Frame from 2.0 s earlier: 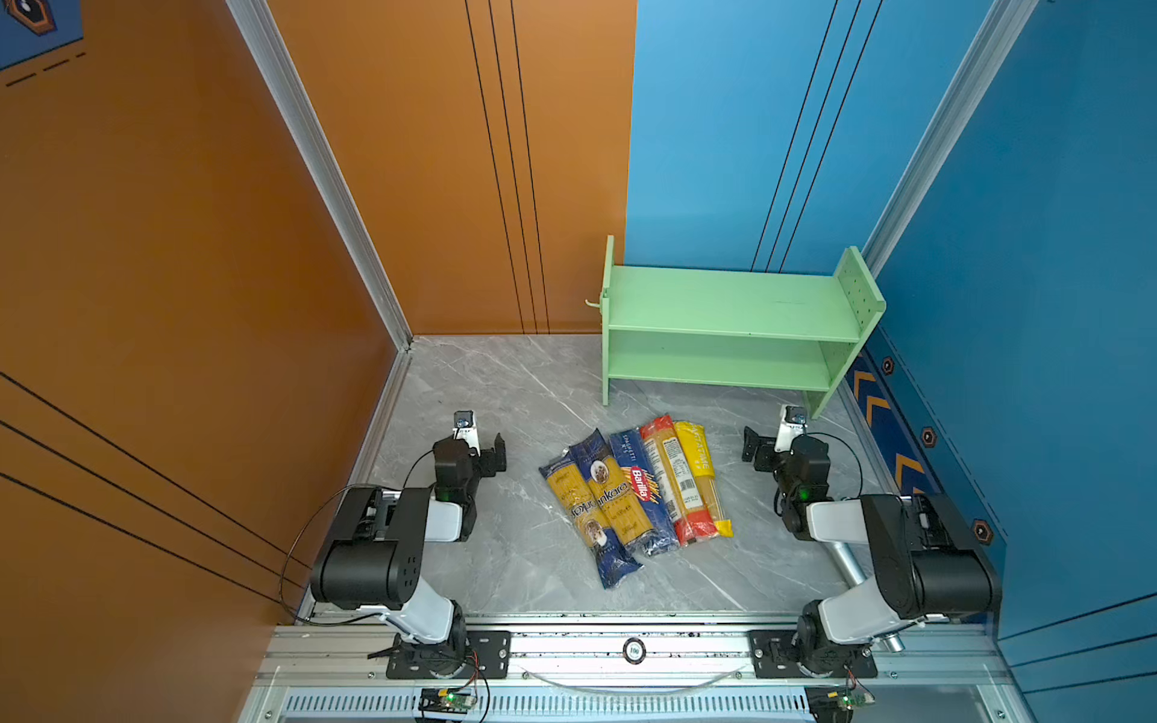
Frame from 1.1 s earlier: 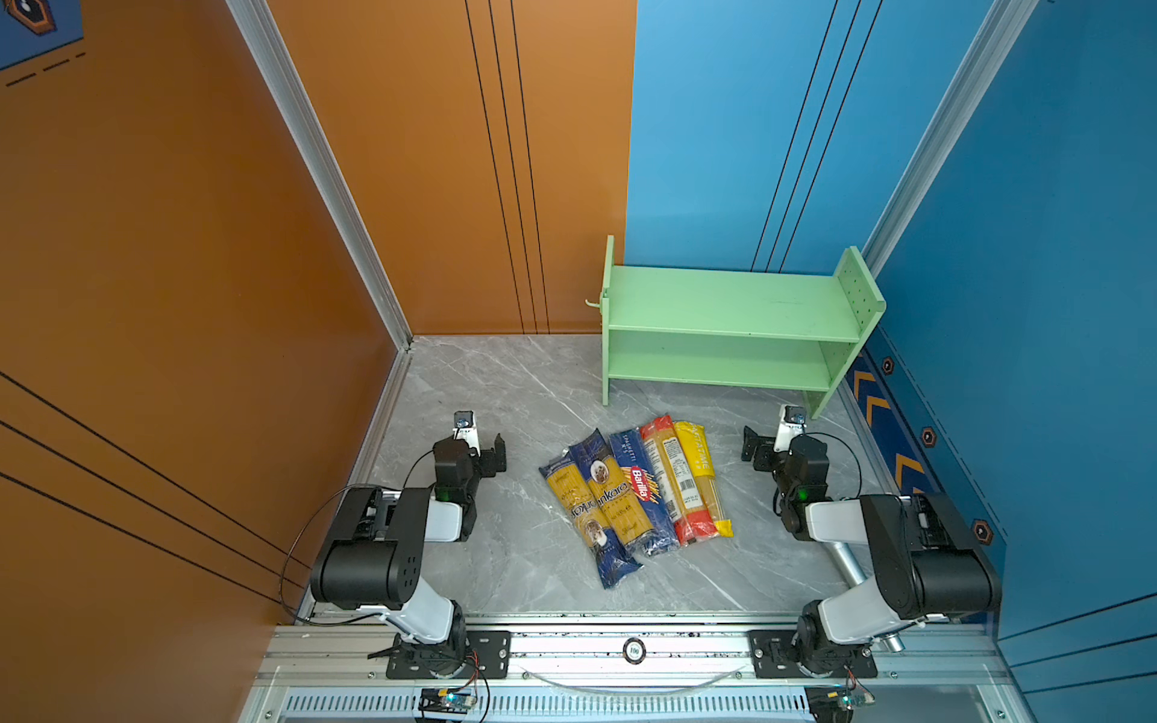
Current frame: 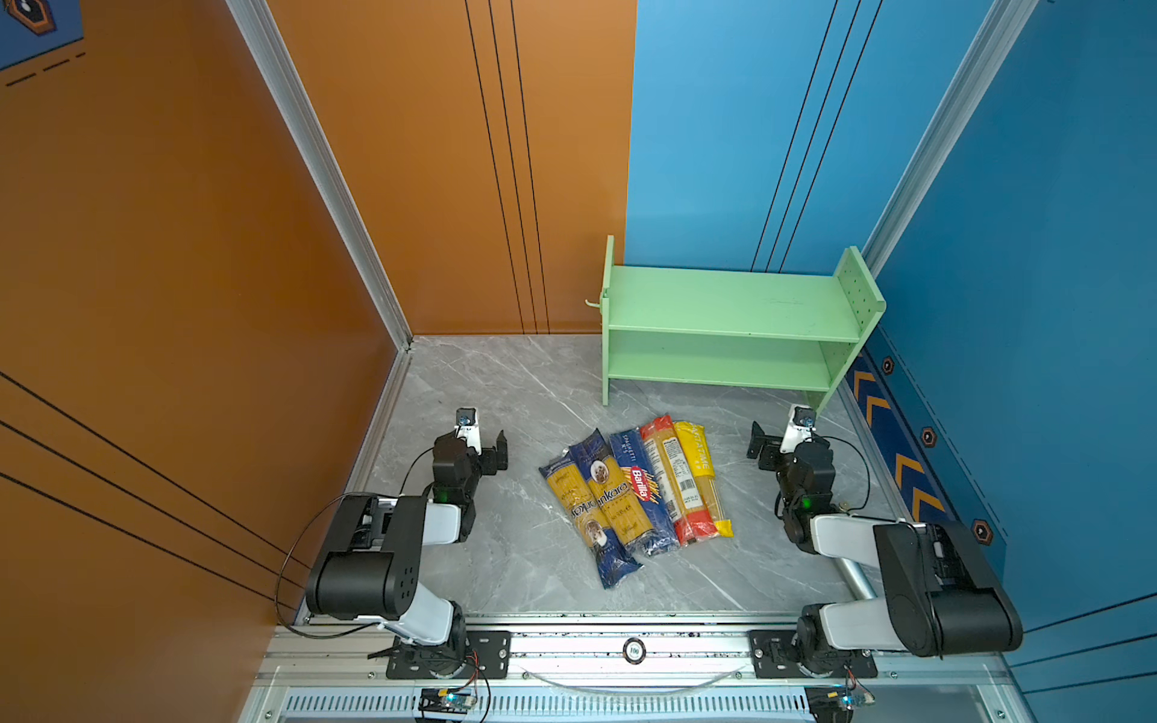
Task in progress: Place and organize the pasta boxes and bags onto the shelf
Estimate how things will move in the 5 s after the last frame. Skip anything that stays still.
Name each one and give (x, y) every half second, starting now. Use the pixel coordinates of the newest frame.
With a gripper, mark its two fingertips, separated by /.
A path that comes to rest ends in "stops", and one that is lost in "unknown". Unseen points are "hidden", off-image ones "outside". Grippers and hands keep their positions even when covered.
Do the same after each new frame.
robot's left gripper: (460, 432)/(503, 434) (460, 429)/(504, 432) (468, 423)/(512, 431) (491, 407)/(535, 419) (531, 380)/(572, 395) (577, 365)/(615, 383) (588, 360)/(626, 375) (595, 353)/(634, 371) (594, 347)/(633, 365) stops
robot's right gripper: (757, 425)/(804, 430) (756, 425)/(802, 429) (767, 422)/(814, 427) (786, 411)/(835, 417) (811, 397)/(861, 406) (827, 385)/(877, 396) (833, 368)/(884, 376) (829, 366)/(876, 370) (838, 356)/(885, 359) (834, 357)/(879, 358) (833, 358)/(875, 360)

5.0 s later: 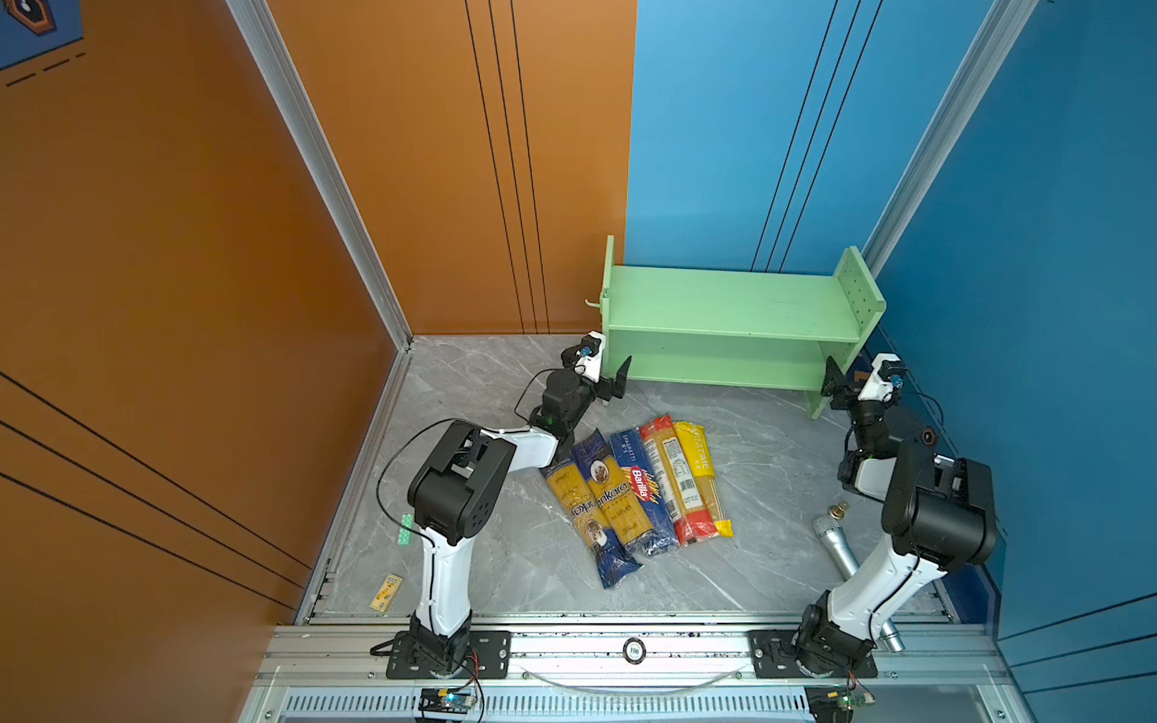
green shelf: (730, 331) (730, 331) (730, 331) (730, 331) (730, 331) (730, 331) (724, 328) (716, 327) (709, 327) (696, 328) (680, 330)
robot's left gripper: (592, 342)/(630, 358) (593, 340)/(632, 356) (597, 339)/(630, 352) (602, 341)/(624, 349) (604, 341)/(622, 348) (605, 342)/(616, 346) (603, 342)/(611, 345) (593, 344)/(601, 346) (586, 344)/(594, 346) (577, 347)/(585, 348) (558, 354)/(566, 355)
robot's right gripper: (833, 358)/(875, 360) (828, 356)/(869, 357) (828, 354)/(863, 354) (831, 353)/(854, 353) (842, 354)/(847, 354) (843, 354)/(847, 354) (840, 353)/(843, 353) (829, 351)/(833, 351) (821, 350)/(825, 350) (812, 349)/(816, 349) (794, 349)/(797, 349)

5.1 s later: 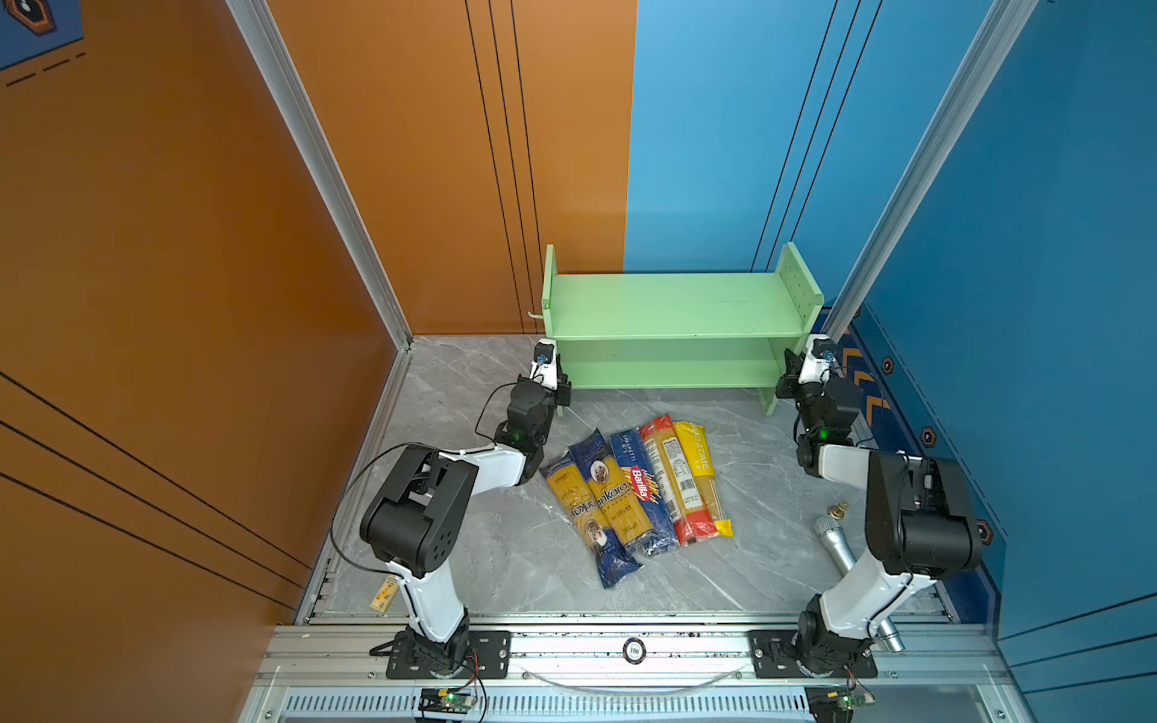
green shelf: (676, 331) (656, 335) (643, 339) (640, 339) (638, 337) (641, 334) (648, 333) stops
robot's left gripper: (554, 356)/(562, 357) (528, 366)/(536, 367) (520, 370)/(528, 370) (518, 369)/(525, 370) (518, 363)/(525, 363) (519, 361)/(526, 362) (529, 359)/(536, 360) (529, 361)/(544, 363) (529, 369)/(554, 373) (526, 378)/(560, 385) (524, 391)/(562, 402)
robot's right gripper: (790, 350)/(793, 350) (765, 355)/(769, 355) (760, 360)/(764, 360) (758, 360)/(761, 360) (755, 357)/(759, 357) (755, 353)/(758, 353) (764, 352)/(767, 352) (751, 354)/(770, 351) (749, 358)/(771, 355) (748, 364)/(774, 360) (743, 377)/(772, 371)

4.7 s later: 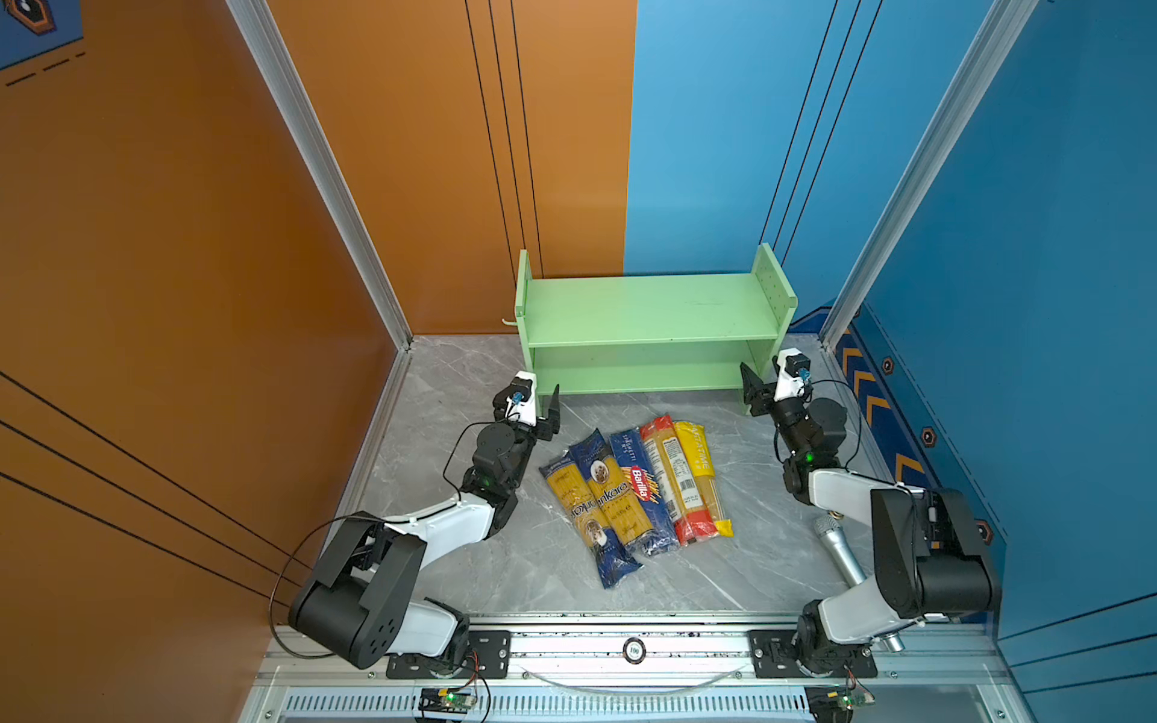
yellow spaghetti bag with navy ends: (589, 519) (589, 519) (589, 519) (589, 519) (589, 519) (589, 519) (589, 519) (589, 519) (584, 514) (569, 490) (564, 478)
navy and yellow spaghetti bag with portrait logo: (615, 493) (615, 493) (615, 493) (615, 493) (615, 493) (615, 493) (615, 493) (615, 493) (613, 492) (601, 478) (597, 470)
robot's left gripper: (523, 380)/(559, 388) (525, 396)/(565, 408) (533, 417)/(572, 430) (541, 438)/(580, 450) (542, 456)/(582, 463) (532, 476)/(570, 477) (515, 487)/(554, 484) (501, 499)/(540, 493) stops
robot's right gripper: (745, 365)/(773, 359) (738, 383)/(770, 375) (727, 409)/(762, 400) (701, 434)/(735, 423) (689, 456)/(721, 443) (670, 472)/(700, 457) (630, 522)/(654, 488) (629, 557)/(649, 516) (619, 559)/(636, 518) (589, 533)/(608, 495) (578, 511)/(598, 473)

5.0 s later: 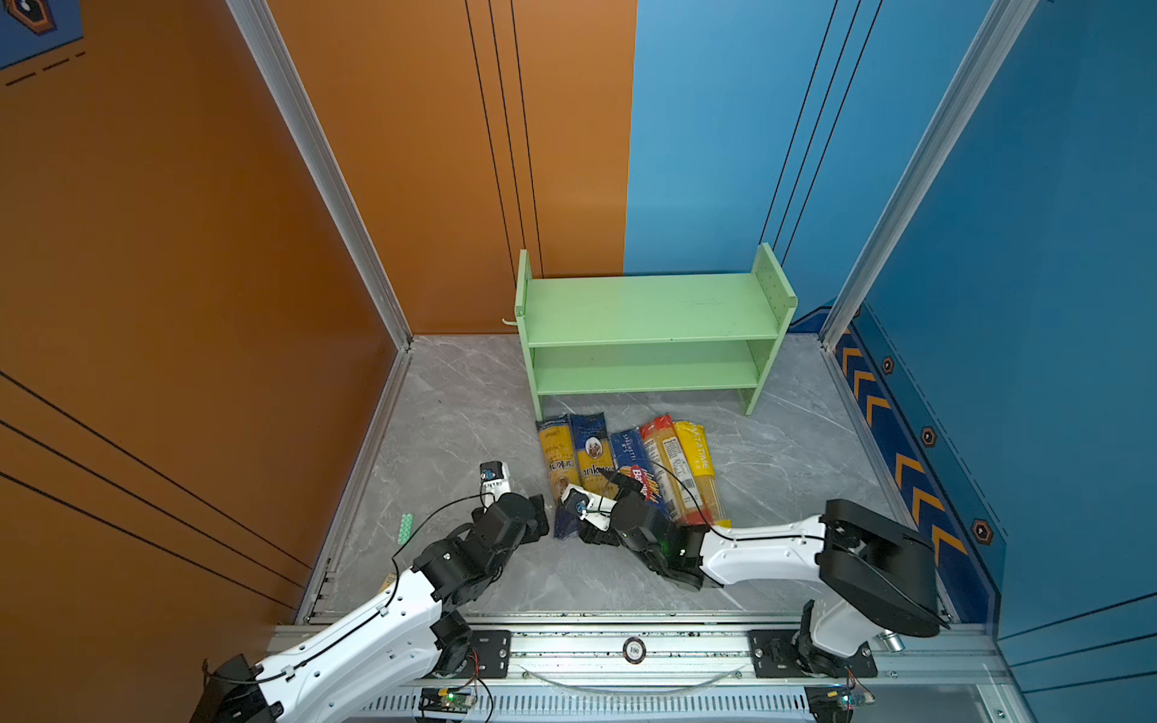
robot's left gripper: (504, 506)/(542, 499) (532, 502)/(566, 498) (551, 496)/(586, 491) (549, 506)/(587, 500) (540, 512)/(581, 505) (533, 518)/(571, 512) (535, 515)/(574, 511) (542, 512)/(580, 509) (542, 512)/(579, 510) (538, 517)/(573, 515) (547, 515)/(566, 512)
robot's right gripper: (579, 509)/(600, 470) (637, 468)/(667, 432) (654, 474)/(687, 442) stops

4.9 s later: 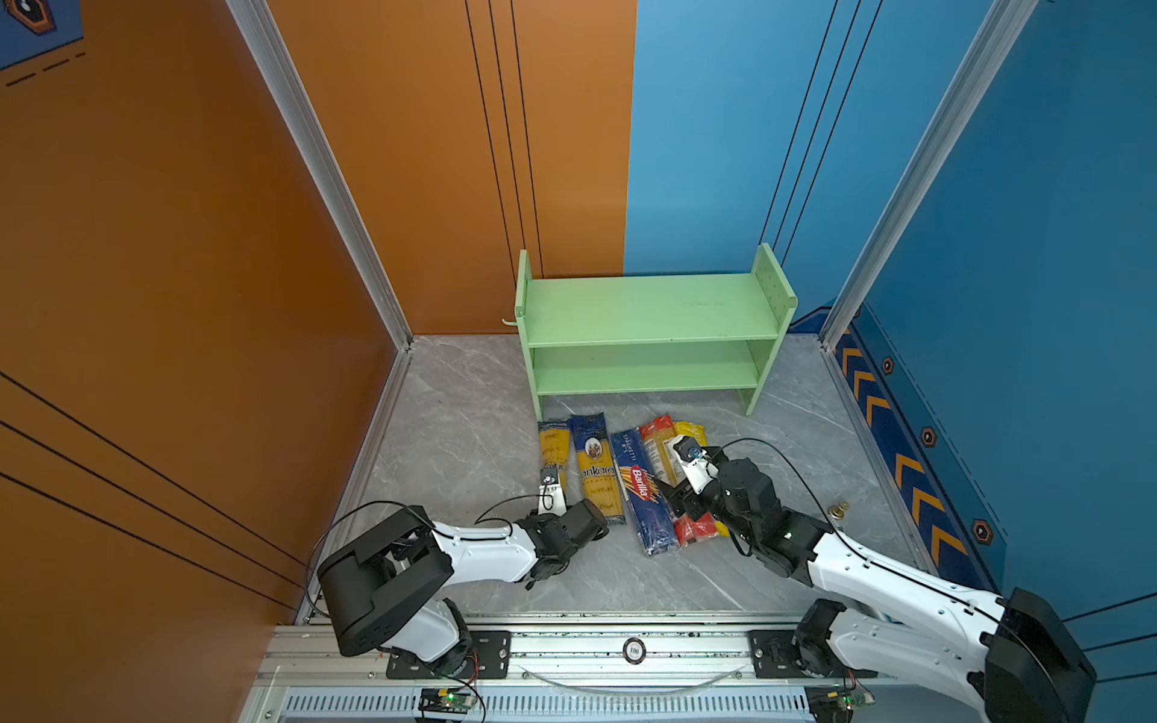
yellow spaghetti bag with navy ends: (555, 479) (554, 482) (552, 485) (551, 489) (550, 495) (550, 495) (554, 487) (560, 476) (567, 464) (574, 450) (580, 436)
robot's left gripper: (546, 515)/(567, 513) (548, 514)/(566, 512) (548, 521)/(564, 519) (545, 524)/(560, 523) (540, 526)/(555, 525) (537, 527)/(553, 527) (540, 517)/(556, 517) (545, 511)/(560, 510) (554, 499)/(569, 499) (558, 489)/(574, 490) (567, 470)/(583, 472)

